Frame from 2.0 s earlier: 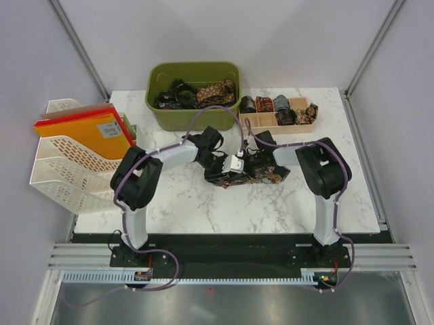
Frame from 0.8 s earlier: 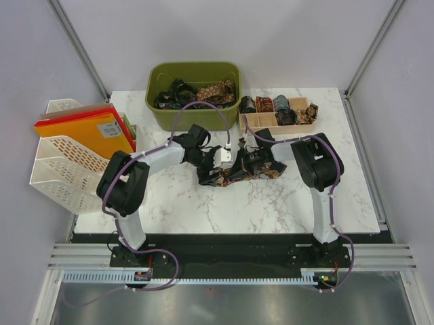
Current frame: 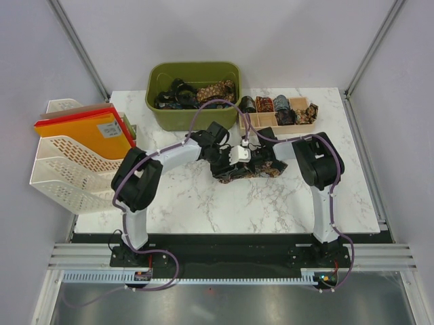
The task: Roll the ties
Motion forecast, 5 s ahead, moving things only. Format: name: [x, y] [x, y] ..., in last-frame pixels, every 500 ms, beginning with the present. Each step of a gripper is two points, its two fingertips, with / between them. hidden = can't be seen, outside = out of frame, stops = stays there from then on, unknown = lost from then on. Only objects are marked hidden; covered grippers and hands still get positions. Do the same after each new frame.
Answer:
robot's left gripper: [228, 169]/[228, 179] [229, 170]/[229, 179] [229, 172]/[229, 180] [225, 170]/[225, 177] [224, 168]/[225, 175] [223, 167]/[224, 174] [224, 168]/[224, 175] [224, 168]/[224, 175] [223, 169]/[224, 176] [223, 169]/[223, 176] [221, 164]/[221, 178]
robot's right gripper: [229, 176]/[229, 176] [230, 174]/[231, 175] [239, 164]/[240, 165] [236, 168]/[237, 168] [235, 169]/[236, 169] [235, 169]/[236, 169] [233, 162]/[239, 166] [243, 175]/[247, 177] [226, 168]/[231, 171] [226, 171]/[226, 171] [230, 174]/[230, 174]

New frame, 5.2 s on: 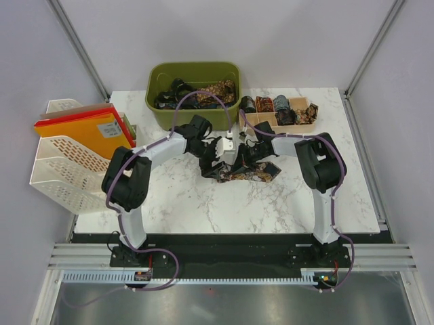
robot's left gripper: [218, 161]/[219, 177] [219, 165]/[219, 184] [222, 169]/[221, 179] [222, 170]/[222, 179] [226, 170]/[226, 179] [225, 169]/[225, 181] [226, 167]/[226, 180] [230, 169]/[230, 177] [230, 169]/[230, 177] stops
robot's right gripper: [231, 174]/[231, 174] [231, 174]/[231, 174] [231, 174]/[231, 174] [230, 176]/[230, 176] [230, 176]/[230, 176] [230, 176]/[230, 176] [230, 176]/[230, 176] [230, 176]/[230, 176] [230, 174]/[231, 175] [236, 171]/[240, 174] [238, 168]/[244, 173]

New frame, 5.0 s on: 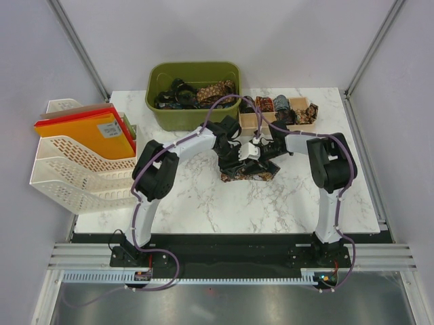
brown floral tie: [250, 173] [250, 173] [251, 173] [252, 173] [252, 174] [253, 174] [254, 174] [254, 174] [255, 175] [255, 177] [248, 189]
robot's left gripper: [233, 170]/[233, 177] [233, 171]/[233, 178] [234, 170]/[233, 180] [228, 159]/[228, 175] [231, 161]/[229, 180] [237, 165]/[236, 176] [242, 166]/[242, 176] [243, 168]/[243, 177] [245, 168]/[245, 177] [246, 170]/[245, 178] [239, 183]/[237, 191]
robot's right gripper: [238, 168]/[244, 173] [235, 168]/[240, 173] [238, 172]/[238, 172] [241, 174]/[241, 174] [241, 174]/[241, 174] [241, 174]/[241, 174] [240, 174]/[240, 174] [240, 172]/[241, 173] [247, 170]/[249, 172] [250, 165]/[253, 166] [243, 180]/[245, 181]

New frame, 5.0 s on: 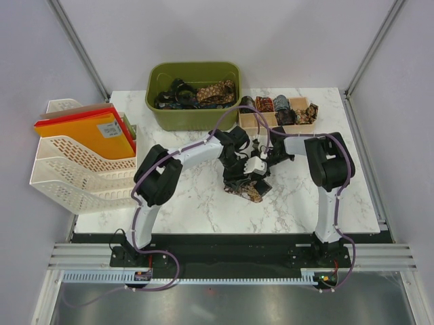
robot's left gripper: [238, 183]/[237, 191] [238, 184]/[236, 191] [237, 184]/[236, 191] [237, 184]/[236, 191] [237, 183]/[236, 191] [235, 183]/[235, 190] [234, 183]/[234, 190] [234, 182]/[234, 190] [236, 176]/[236, 188] [232, 172]/[233, 190] [221, 160]/[228, 176]
robot's right gripper: [243, 180]/[245, 181] [251, 174]/[253, 175] [253, 170]/[256, 171] [259, 176]/[262, 176] [253, 180]/[257, 182] [236, 180]/[241, 183] [235, 181]/[239, 184] [237, 182]/[237, 182] [242, 183]/[242, 183] [245, 183]/[245, 183] [247, 181]/[247, 181]

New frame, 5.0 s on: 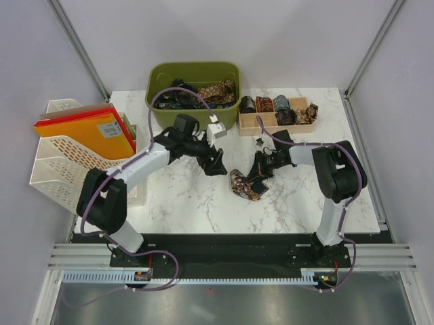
robot's left gripper: [220, 158]/[227, 173] [230, 170]/[237, 187] [235, 176]/[239, 190] [236, 181]/[237, 190] [239, 182]/[239, 191] [239, 182]/[240, 190] [237, 179]/[240, 194] [243, 174]/[246, 194] [248, 184]/[248, 194] stops
robot's right gripper: [246, 181]/[246, 181] [246, 180]/[246, 180] [246, 181]/[246, 181] [244, 179]/[247, 180] [248, 171]/[256, 176] [248, 182]/[254, 185] [251, 185]/[251, 185] [254, 187]/[254, 187] [254, 187]/[254, 188] [263, 174]/[275, 180] [261, 176]/[273, 187]

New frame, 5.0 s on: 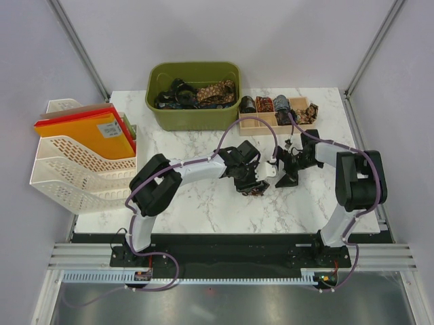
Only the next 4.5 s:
brown floral tie: [255, 186] [255, 186] [255, 184] [256, 181] [255, 178] [254, 173] [265, 139] [269, 109] [269, 114] [269, 120]
robot's left gripper: [248, 183]/[249, 192] [248, 183]/[249, 191] [248, 182]/[249, 190] [246, 180]/[248, 188] [245, 178]/[247, 186] [243, 172]/[249, 190] [222, 163]/[232, 180] [220, 170]/[230, 186] [218, 173]/[228, 189] [218, 174]/[228, 189]
robot's right gripper: [262, 176]/[275, 186] [251, 179]/[261, 191] [249, 180]/[257, 188] [247, 177]/[253, 183] [250, 178]/[250, 178] [250, 173]/[250, 173] [267, 142]/[267, 142] [278, 96]/[278, 96] [268, 108]/[268, 108] [269, 114]/[269, 114]

